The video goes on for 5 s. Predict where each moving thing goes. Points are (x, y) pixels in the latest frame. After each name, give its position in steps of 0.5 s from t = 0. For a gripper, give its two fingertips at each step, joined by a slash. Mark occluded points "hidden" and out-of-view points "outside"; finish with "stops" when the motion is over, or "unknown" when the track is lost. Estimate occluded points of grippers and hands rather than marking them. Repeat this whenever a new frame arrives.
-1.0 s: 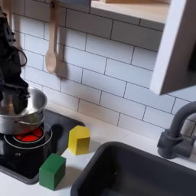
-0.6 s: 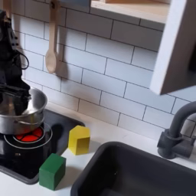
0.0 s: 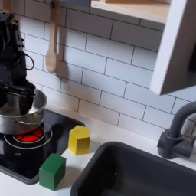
steel pot: (15, 110) (16, 110) (18, 112) (22, 115) (25, 117) stops
gripper: (7, 101)/(28, 106) (11, 103)/(31, 108) (16, 108)/(37, 114) (19, 112)/(40, 118) (22, 114)/(44, 120) (22, 114)/(44, 120) (22, 109)/(43, 115) (19, 98)/(40, 104) (11, 110)/(33, 117) (2, 130)/(24, 140) (0, 134)/(21, 146)

